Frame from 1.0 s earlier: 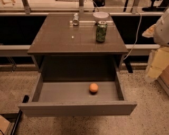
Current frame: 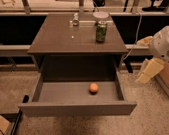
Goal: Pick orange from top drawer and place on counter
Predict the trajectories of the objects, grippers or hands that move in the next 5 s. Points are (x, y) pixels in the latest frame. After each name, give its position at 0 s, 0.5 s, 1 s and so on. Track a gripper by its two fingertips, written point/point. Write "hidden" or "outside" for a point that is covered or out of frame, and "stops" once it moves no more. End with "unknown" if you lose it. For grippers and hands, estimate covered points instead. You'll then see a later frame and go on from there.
orange: (93, 88) (93, 88) (93, 88) (93, 88) (93, 88) (93, 88) (93, 88) (93, 88) (93, 88) (95, 86) (97, 81)
robot gripper: (137, 83)/(137, 43) (133, 85)/(133, 47) (128, 86)/(130, 51) (112, 92)/(116, 59) (98, 94)/(105, 65) (90, 95)/(97, 69) (87, 95)/(95, 71) (89, 95)/(96, 75) (90, 92)/(94, 81) (92, 90)/(95, 81) (95, 84)/(97, 76)

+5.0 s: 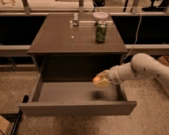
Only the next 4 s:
orange: (97, 81) (99, 54) (95, 27) (86, 24) (80, 27) (75, 35) (72, 38) (71, 39) (71, 40)
robot gripper: (95, 84)/(97, 76) (97, 59)/(99, 48) (92, 31)/(96, 20) (83, 28)/(86, 18) (76, 31)/(80, 23) (71, 38)/(75, 30) (68, 41)/(73, 33) (67, 42)/(73, 32) (64, 47)/(77, 29)

